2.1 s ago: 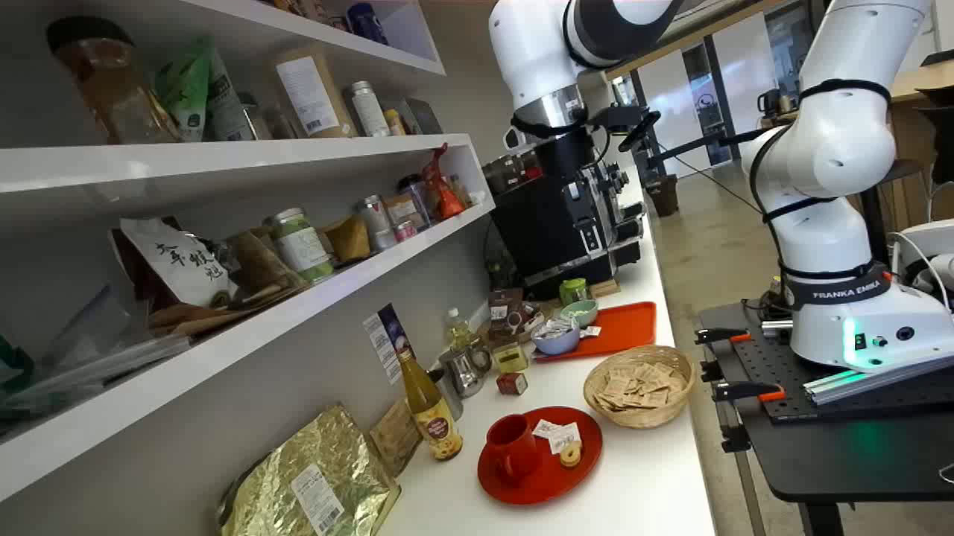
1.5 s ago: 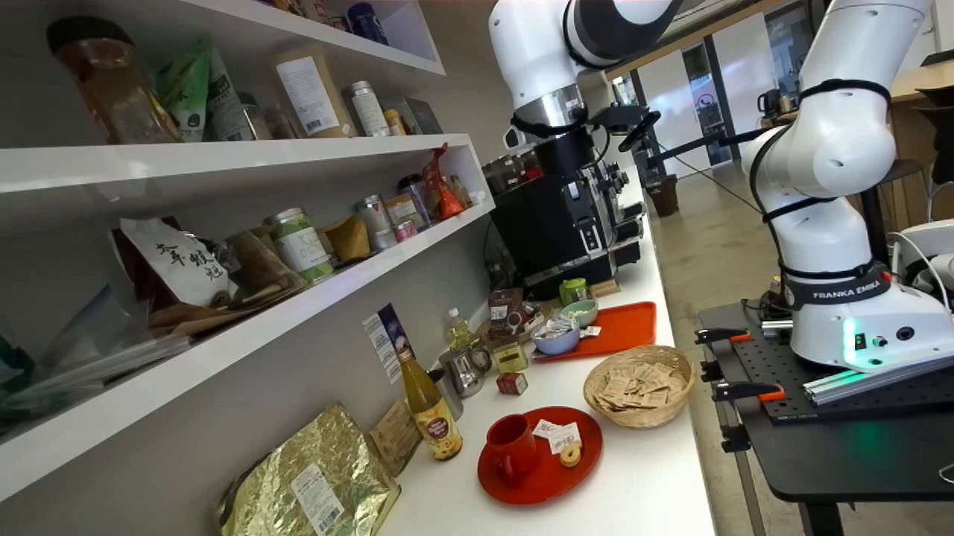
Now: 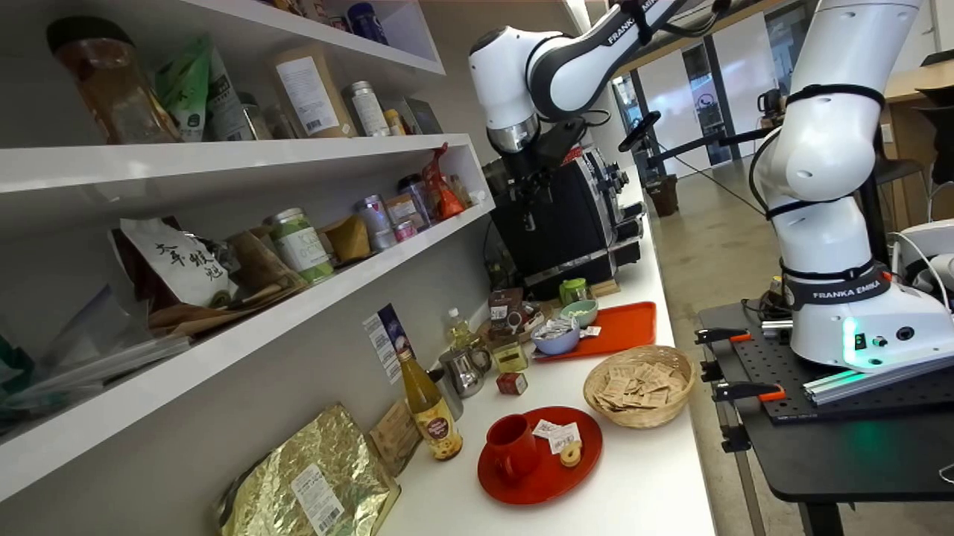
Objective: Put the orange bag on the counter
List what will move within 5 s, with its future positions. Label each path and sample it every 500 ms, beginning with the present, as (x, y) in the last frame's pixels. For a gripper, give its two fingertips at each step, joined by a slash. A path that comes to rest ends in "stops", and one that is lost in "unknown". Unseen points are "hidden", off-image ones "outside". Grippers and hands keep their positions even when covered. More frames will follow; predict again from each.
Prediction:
gripper: (545, 203)/(530, 228) (538, 176)/(520, 199) (529, 180)/(513, 200) (507, 155)/(493, 175) (484, 151)/(467, 169) (467, 168)/(447, 183) (459, 176)/(438, 187) (450, 181)/(428, 190) (450, 183)/(429, 193) (442, 194)/(424, 202) (430, 201)/(425, 204)

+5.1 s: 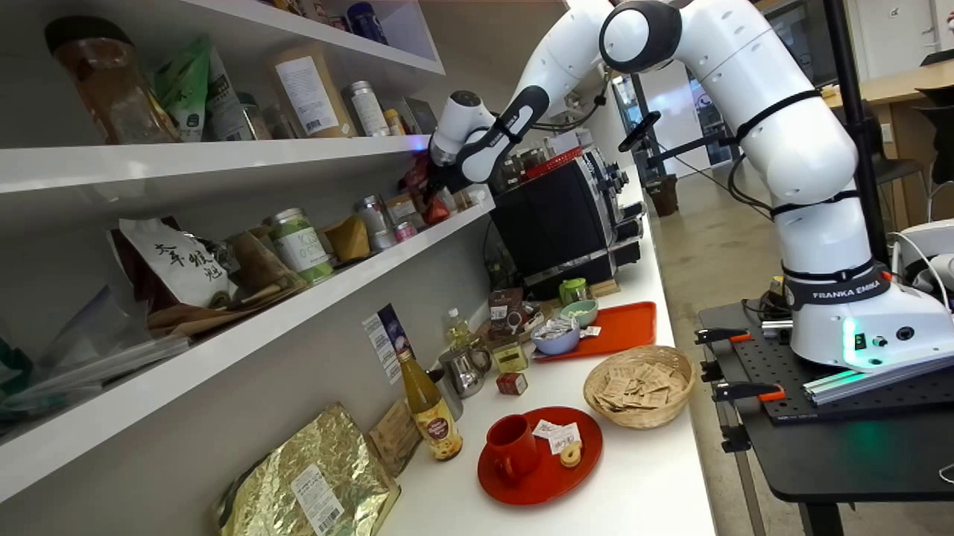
orange Tim Hortons bag: (426, 189) (438, 184) (455, 177) (443, 198) (420, 302) (415, 407) (420, 484) (409, 525) (392, 534) (398, 534) (429, 534)
gripper: (428, 202)/(426, 203) (435, 197)/(434, 198) (459, 180)/(458, 181) (449, 210)/(448, 211) (422, 305)/(422, 306) (433, 425)/(433, 427) (446, 502)/(446, 504) outside outside outside outside

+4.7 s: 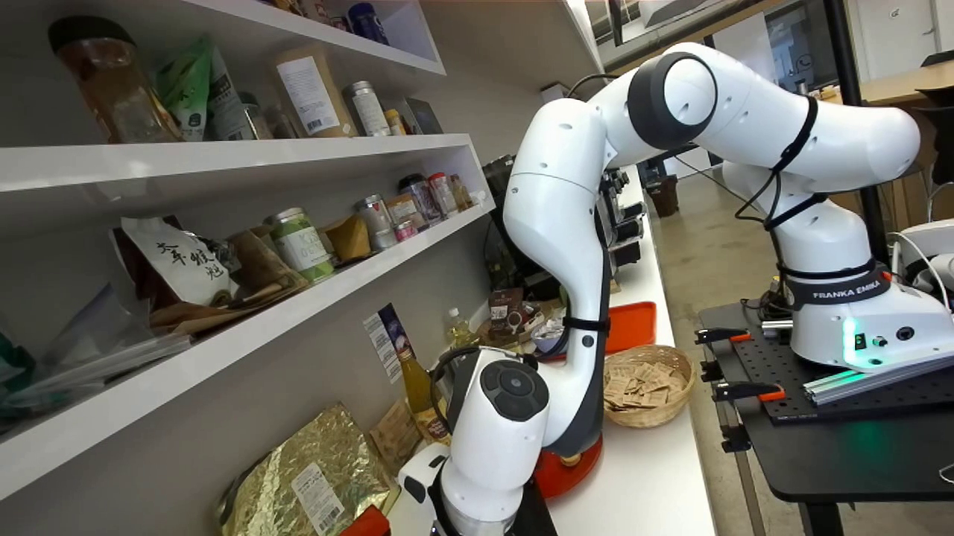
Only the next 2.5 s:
orange Tim Hortons bag: (402, 534) (430, 533) stops
gripper: outside outside (495, 533)/outside (512, 462)/(532, 508) (489, 357)/(498, 384) (484, 305)/(494, 321)

